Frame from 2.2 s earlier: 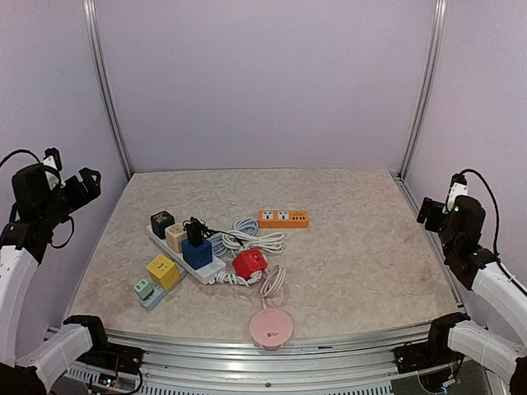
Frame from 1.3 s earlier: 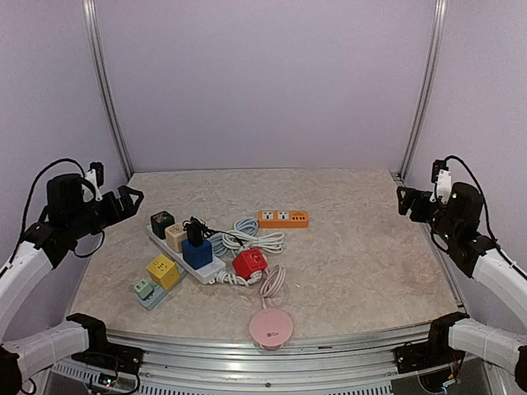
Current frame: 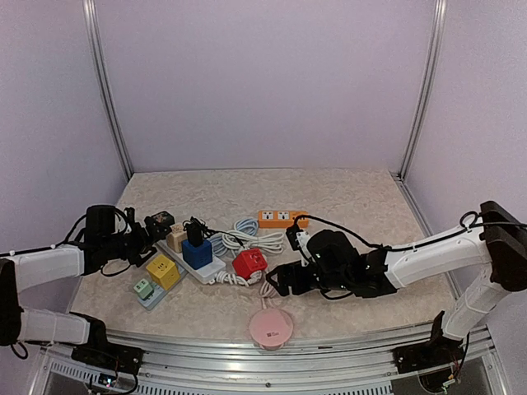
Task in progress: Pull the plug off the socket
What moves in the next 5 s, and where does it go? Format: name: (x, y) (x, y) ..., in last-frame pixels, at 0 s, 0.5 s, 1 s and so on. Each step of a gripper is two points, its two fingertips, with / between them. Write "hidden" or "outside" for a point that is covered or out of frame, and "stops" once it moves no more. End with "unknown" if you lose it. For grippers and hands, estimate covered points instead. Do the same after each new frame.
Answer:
black plug adapter: (195, 233) (195, 233) (200, 231) (217, 235) (232, 241) (243, 245) (251, 249) (251, 249) (254, 250) (257, 251) (273, 252)
white power strip: (186, 254) (186, 254) (189, 255) (201, 258) (210, 261) (215, 260) (219, 260) (219, 260) (221, 260) (223, 261) (233, 259)
dark green cube socket: (162, 224) (162, 224) (162, 228) (167, 236) (175, 241) (182, 243) (188, 245) (188, 245) (189, 246) (192, 246) (204, 243)
beige cube socket: (177, 237) (177, 237) (180, 238) (192, 244) (203, 249) (211, 251) (218, 253) (218, 253) (220, 253) (223, 254) (236, 253)
blue cube socket: (197, 253) (197, 253) (203, 251) (219, 254) (233, 258) (242, 260) (249, 262) (249, 262) (252, 262) (254, 263) (267, 263)
red cube socket: (249, 263) (249, 262) (254, 257) (266, 250) (275, 246) (281, 245) (287, 244) (287, 244) (288, 244) (289, 244) (294, 243)
pink round socket: (271, 328) (272, 326) (280, 316) (295, 301) (306, 292) (312, 288) (316, 286) (316, 286) (317, 285) stops
orange power strip: (283, 219) (283, 219) (280, 218) (277, 216) (276, 213) (275, 210) stops
robot's left gripper: (155, 249)/(170, 229) (151, 247)/(164, 227) (144, 241)/(156, 221) (149, 244)/(161, 226) (178, 246)/(189, 232) (161, 228)/(175, 215) (157, 238)/(170, 221) (167, 240)/(176, 226) (172, 240)/(180, 226) (176, 243)/(184, 230) (185, 238)/(192, 229)
robot's right gripper: (267, 278)/(291, 271) (268, 276)/(272, 276) (283, 265)/(286, 264) (307, 244)/(310, 243) (313, 232)/(316, 231) (318, 227)/(321, 226) (328, 229)/(331, 228) stops

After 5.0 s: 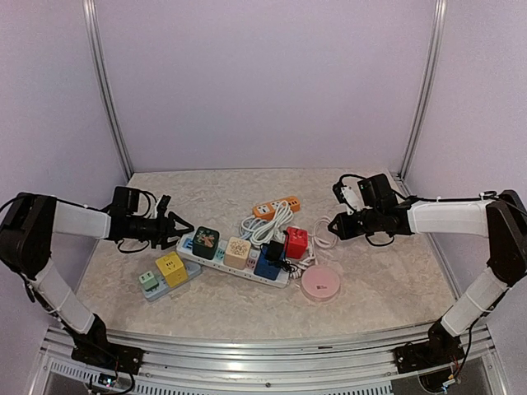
black plug adapter: (274, 252) (283, 255) (292, 257) (292, 256) (291, 253) (289, 253) (287, 253) (284, 254) (278, 253) stops
white power strip: (234, 259) (239, 258) (241, 250) (242, 245) (243, 242) (242, 243) (240, 244) (240, 248) (235, 254) stops
dark green cube socket: (205, 243) (212, 242) (220, 234) (222, 227) (225, 221) (222, 222) (220, 223) (217, 229) (212, 239) (211, 240) hidden
beige cube socket: (237, 253) (245, 253) (252, 249) (253, 245) (253, 240) (252, 240) (250, 241) (246, 244) (241, 250) stops
blue cube socket: (268, 263) (276, 264) (281, 262) (280, 260) (280, 258) (278, 258) (277, 258) (274, 260) (271, 263) stops
robot's left gripper: (187, 238)/(193, 229) (191, 234)/(195, 228) (198, 218)/(201, 214) (200, 211)/(203, 206) (206, 205)/(209, 200) (204, 207)/(207, 202) (202, 210)/(207, 201) (173, 199)/(192, 188) (204, 233)/(222, 221) (238, 255)/(251, 246) (248, 272)/(260, 264)
robot's right gripper: (331, 227)/(333, 227) (332, 227)/(334, 226) (327, 221)/(346, 218) (332, 202)/(354, 199) (297, 246)/(312, 230) (283, 259)/(293, 245) (284, 256)/(289, 249) (280, 257)/(286, 250) (274, 258)/(279, 251) stops

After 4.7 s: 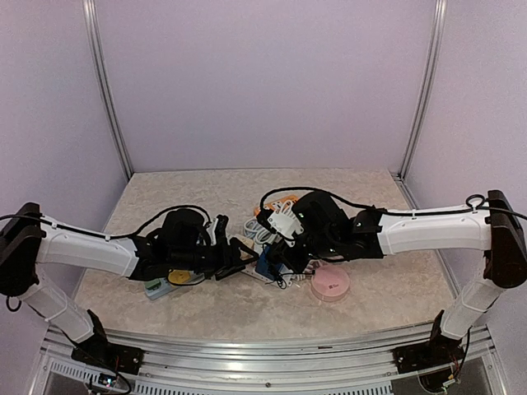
robot's left gripper: (244, 265)/(258, 256) (249, 275)/(261, 266) (254, 270)/(264, 262) (257, 270)/(265, 264) (260, 272)/(267, 267) stops

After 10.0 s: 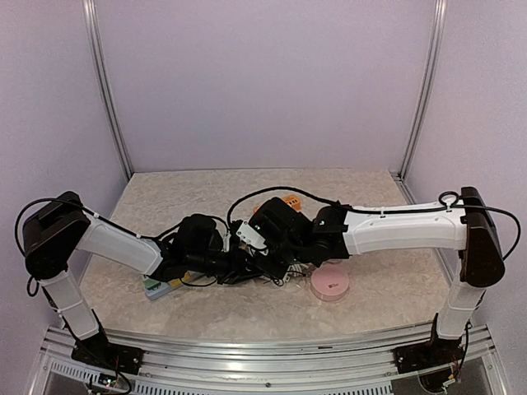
black plug adapter: (263, 257) (266, 253) (267, 251) (264, 255) (283, 231) (302, 208) (362, 197) (407, 209) (398, 222) (394, 225) (383, 247)
robot's left gripper: (260, 273)/(264, 270) (260, 273)/(264, 270) (260, 272)/(264, 269) (260, 273)/(264, 270) (260, 273)/(264, 270) (258, 272)/(262, 269) (230, 229)/(239, 226) (160, 192)/(179, 185) (129, 194)/(151, 183) (125, 201)/(147, 191) (128, 201)/(149, 191)
robot's right gripper: (260, 260)/(264, 252) (261, 257)/(266, 249) (261, 257)/(266, 249) (260, 260)/(265, 251) (259, 259)/(263, 251) (281, 217)/(288, 210) (359, 193)/(367, 191) (408, 208)/(416, 208) (395, 224)/(402, 225) (390, 226)/(400, 227) (384, 225)/(406, 227)

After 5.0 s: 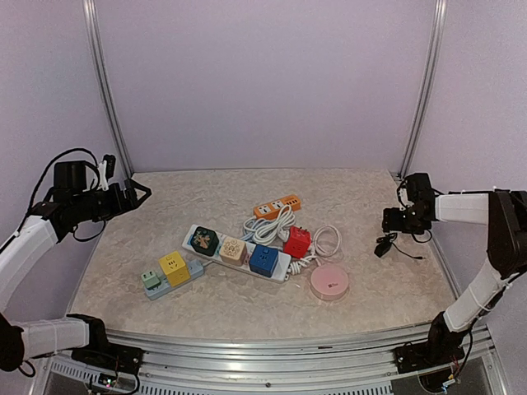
dark green cube socket: (204, 241) (204, 241) (204, 241) (204, 241) (204, 241) (204, 241) (208, 236) (210, 233) (211, 232) (212, 229) (214, 223)
beige cube socket: (233, 251) (233, 251) (233, 251) (233, 251) (233, 251) (232, 252) (236, 249) (237, 247) (238, 246) (240, 244) (241, 240)
robot's left gripper: (128, 201)/(149, 191) (135, 199)/(154, 191) (152, 202)/(166, 191) (154, 227)/(171, 213) (153, 175)/(169, 163) (147, 177)/(164, 165) (157, 192)/(172, 179) (177, 221)/(186, 208) (188, 232)/(197, 219) (193, 233)/(199, 225) (193, 223)/(197, 217)
robot's right gripper: (383, 225)/(407, 227) (383, 205)/(408, 206) (315, 205)/(340, 188) (256, 263)/(273, 229) (254, 274)/(268, 241) (258, 272)/(267, 252) (261, 269)/(270, 251) (261, 268)/(272, 251) stops

